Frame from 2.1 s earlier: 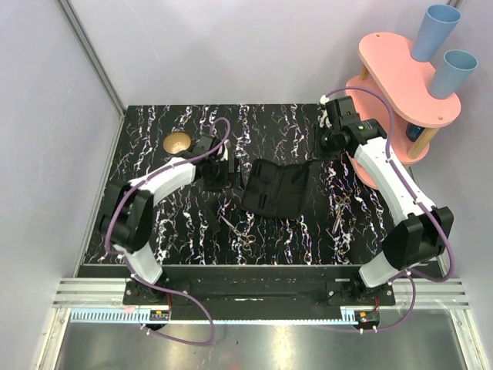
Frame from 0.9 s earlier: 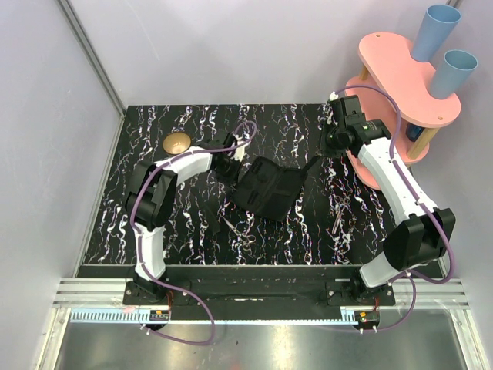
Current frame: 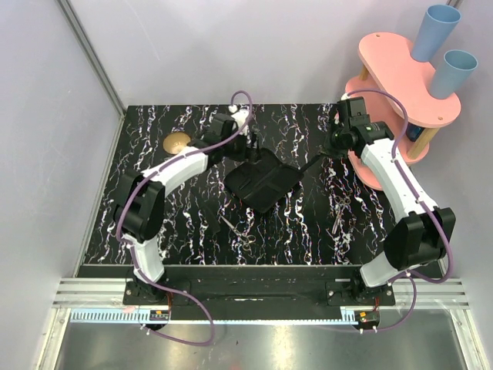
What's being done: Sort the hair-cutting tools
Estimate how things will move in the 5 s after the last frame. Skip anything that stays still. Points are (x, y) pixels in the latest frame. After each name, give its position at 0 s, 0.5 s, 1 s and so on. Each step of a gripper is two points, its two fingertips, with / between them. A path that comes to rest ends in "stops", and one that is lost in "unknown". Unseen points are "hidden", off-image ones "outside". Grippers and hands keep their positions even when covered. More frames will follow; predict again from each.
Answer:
slim black comb: (311, 163) (326, 170) (329, 170) (319, 175) (308, 180) (306, 189) (302, 198) (297, 200) (290, 199) stops
left gripper: (257, 161)/(250, 161) (298, 186)/(286, 186) (298, 189)/(287, 189) (288, 195)/(277, 195) (275, 201)/(265, 201) (256, 202)/(246, 202) (245, 204)/(237, 203) stops
right gripper: (321, 153)/(324, 155) (336, 160)/(340, 163) (338, 160)/(341, 163) (329, 166)/(332, 169) (319, 174)/(321, 177) (313, 185)/(315, 188) (311, 193)/(313, 196) (307, 196)/(309, 199) (304, 194)/(307, 197) stops

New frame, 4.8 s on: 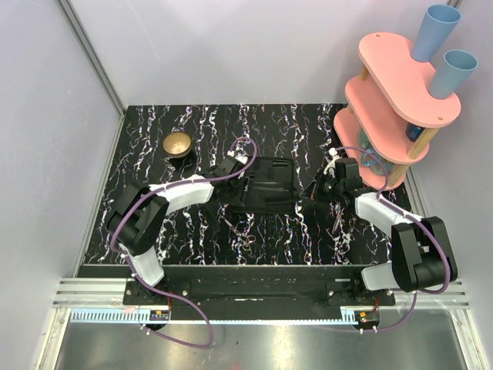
slim black comb: (287, 199) (286, 199) (286, 200) (286, 201) (284, 200) (279, 199) (272, 197) (270, 197) (269, 198) stops
left gripper: (243, 204)/(235, 203) (244, 204)/(235, 203) (244, 204)/(236, 203) (244, 204)/(236, 203) (244, 204)/(236, 203) (244, 201)/(234, 201) (236, 198)/(227, 198) (235, 195)/(226, 196) stops
right gripper: (301, 194)/(303, 197) (301, 194)/(303, 197) (302, 194)/(304, 197) (300, 197)/(303, 200) (297, 195)/(300, 198) (288, 195)/(291, 198) (282, 193)/(285, 196) (278, 194)/(281, 197) (275, 195)/(278, 199) (272, 196)/(275, 200) (269, 196)/(272, 199)

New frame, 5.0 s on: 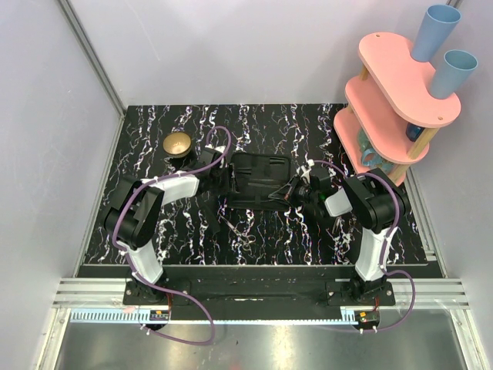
left gripper: (236, 193)/(228, 193) (236, 192)/(228, 193) (238, 194)/(230, 196) (238, 194)/(230, 196) (238, 194)/(230, 196) (238, 194)/(230, 196) (238, 194)/(230, 196) (238, 194)/(230, 196) (238, 195)/(229, 196) (235, 197)/(227, 198) (227, 195)/(217, 198)
right gripper: (269, 196)/(272, 199) (264, 190)/(271, 200) (273, 189)/(282, 199) (284, 197)/(291, 202) (286, 192)/(293, 196) (288, 191)/(295, 196) (288, 197)/(295, 201) (281, 188)/(289, 192) (260, 184)/(269, 187) (258, 194)/(268, 195) (253, 183)/(263, 185)

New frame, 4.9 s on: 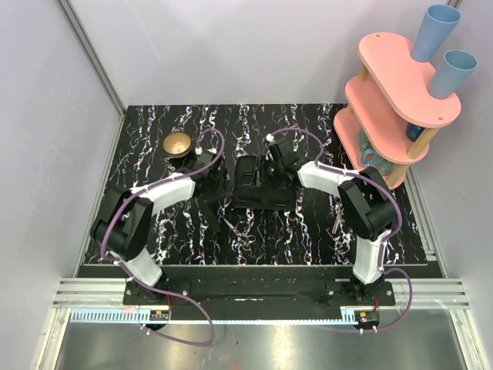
left gripper: (229, 195)/(220, 197) (212, 196)/(197, 200) (208, 195)/(193, 199) (207, 194)/(195, 198) (209, 194)/(196, 197) (213, 194)/(198, 197) (217, 197)/(202, 199) (220, 197)/(204, 198) stops
right gripper: (253, 183)/(263, 186) (258, 177)/(267, 179) (265, 179)/(274, 181) (273, 182)/(281, 184) stops

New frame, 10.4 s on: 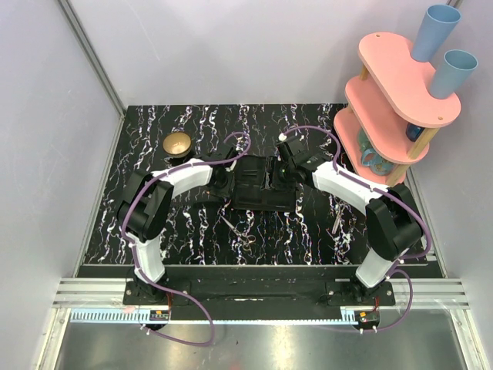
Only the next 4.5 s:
black comb with handle: (198, 204) (196, 205) (197, 206) (200, 215) (195, 215) (187, 211) stops
left gripper: (228, 198)/(216, 197) (215, 195)/(200, 197) (198, 195)/(178, 200) (201, 213)/(186, 216) (191, 213)/(175, 217) (178, 208)/(160, 213) (170, 202)/(152, 212) (165, 196)/(147, 211) (164, 194)/(146, 211) (161, 193)/(143, 212)
right gripper: (263, 188)/(272, 190) (252, 188)/(261, 189) (237, 191)/(246, 190) (238, 198)/(248, 197) (225, 208)/(235, 209) (209, 218)/(218, 223) (206, 221)/(215, 227) stops

